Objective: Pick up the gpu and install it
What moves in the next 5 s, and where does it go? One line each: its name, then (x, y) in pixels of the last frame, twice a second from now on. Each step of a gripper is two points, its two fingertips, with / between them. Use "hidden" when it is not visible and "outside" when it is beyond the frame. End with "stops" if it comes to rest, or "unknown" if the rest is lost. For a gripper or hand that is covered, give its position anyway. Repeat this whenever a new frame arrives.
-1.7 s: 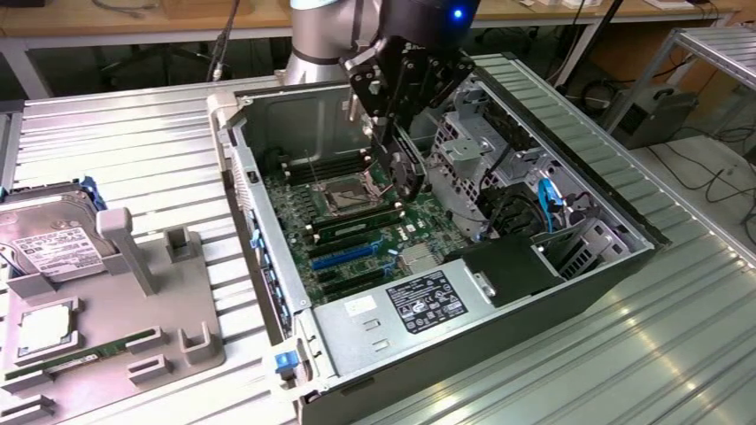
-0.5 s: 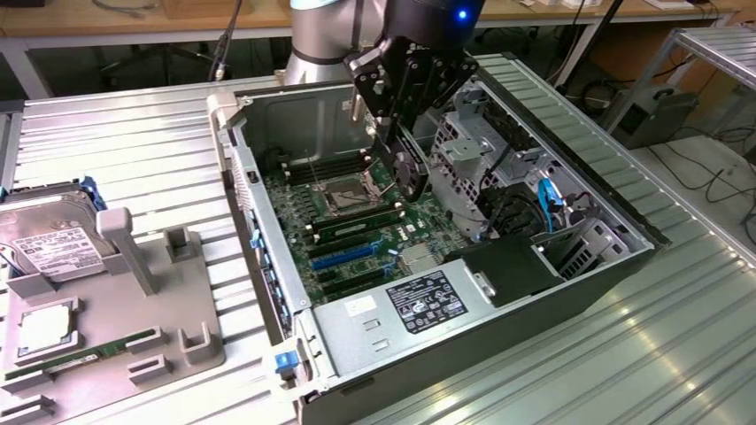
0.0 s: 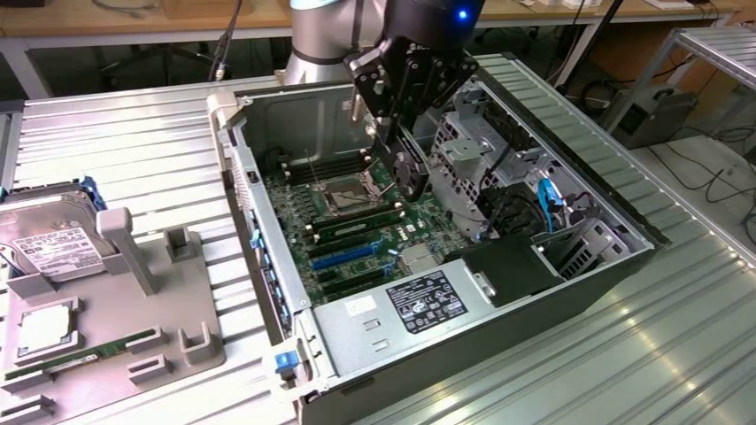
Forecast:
gripper: (400, 136)/(386, 139) (398, 136)/(385, 140) (397, 137)/(385, 141) (395, 137)/(385, 142) (394, 137)/(385, 144) (394, 137)/(386, 145) (394, 138)/(387, 146) (393, 139)/(388, 148) (392, 141)/(389, 150) stops

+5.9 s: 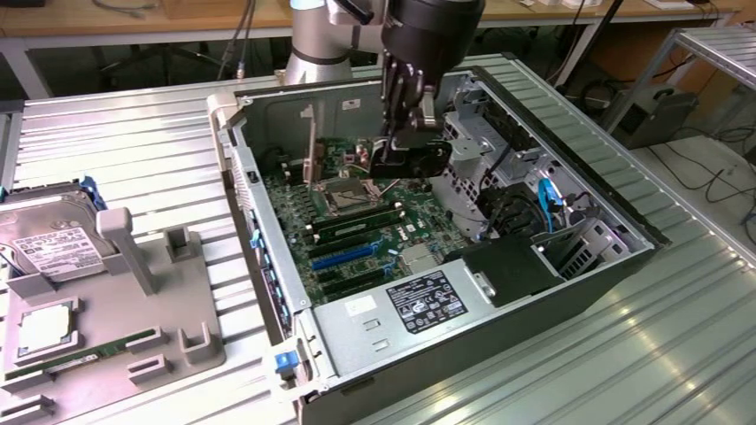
graphics card with black fan: (378, 159) (376, 166) (373, 172) (371, 179) (367, 185) (363, 191) (359, 198) (356, 204) (353, 210) (350, 215) (348, 220)
gripper: (388, 149)/(391, 160) (386, 154)/(390, 165) (384, 160)/(390, 170) (382, 164)/(389, 175) (378, 171)/(385, 181) (374, 178)/(381, 188) (368, 185)/(375, 195) (360, 193)/(366, 204) (358, 201)/(364, 211) (354, 207)/(359, 218) (353, 211)/(358, 222)

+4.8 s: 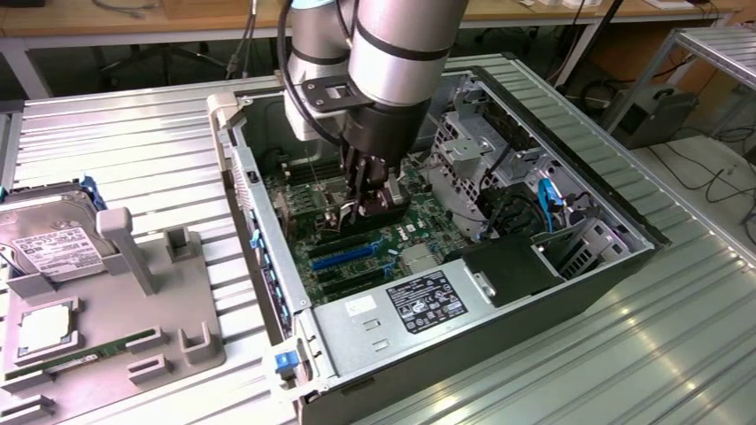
graphics card with black fan: (348, 218) (346, 222) (345, 224) (344, 227) (344, 229) stops
gripper: (353, 210)/(358, 220) (352, 212)/(358, 223) (352, 214)/(358, 224) (352, 217)/(357, 227) (351, 219)/(356, 229) stops

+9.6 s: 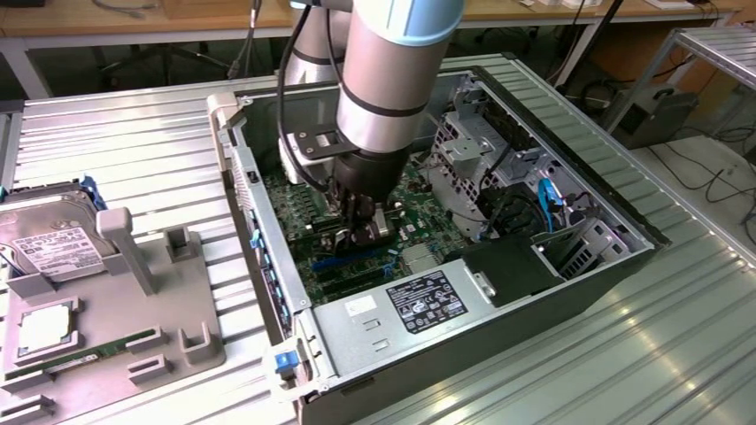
gripper: (347, 235)/(352, 245) (347, 235)/(352, 245) (347, 236)/(352, 246) (346, 238)/(351, 248) (346, 239)/(351, 249) (346, 239)/(351, 249) (346, 237)/(352, 250) (344, 234)/(353, 253) (345, 230)/(354, 249) (346, 218)/(356, 237) (349, 222)/(352, 230)

